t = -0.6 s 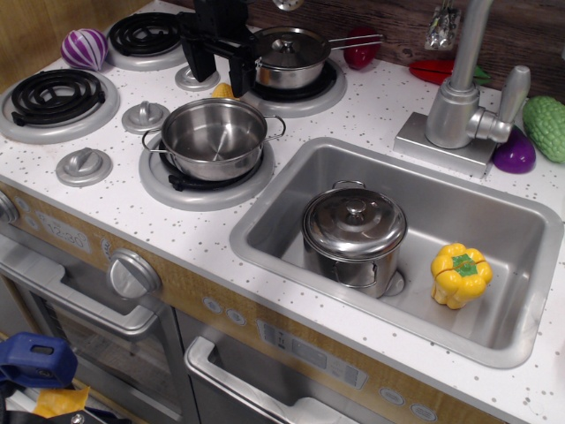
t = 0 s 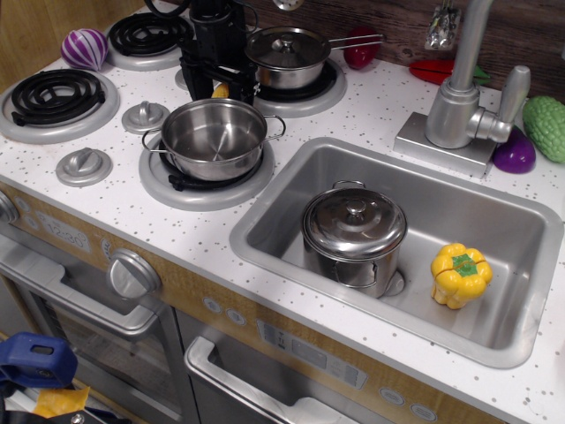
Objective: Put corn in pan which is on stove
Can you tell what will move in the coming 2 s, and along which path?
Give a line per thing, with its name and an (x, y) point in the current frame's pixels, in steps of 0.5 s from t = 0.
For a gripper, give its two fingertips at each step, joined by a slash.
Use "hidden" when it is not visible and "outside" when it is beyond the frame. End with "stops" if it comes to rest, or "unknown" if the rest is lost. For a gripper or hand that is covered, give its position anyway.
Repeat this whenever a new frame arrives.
yellow toy corn: (222, 101) (207, 89) (192, 76) (189, 84) (192, 104)
black robot gripper: (202, 108)/(236, 121) (190, 94)/(222, 108) (179, 81)/(208, 95) (175, 88)/(206, 102) (177, 109)/(213, 123)

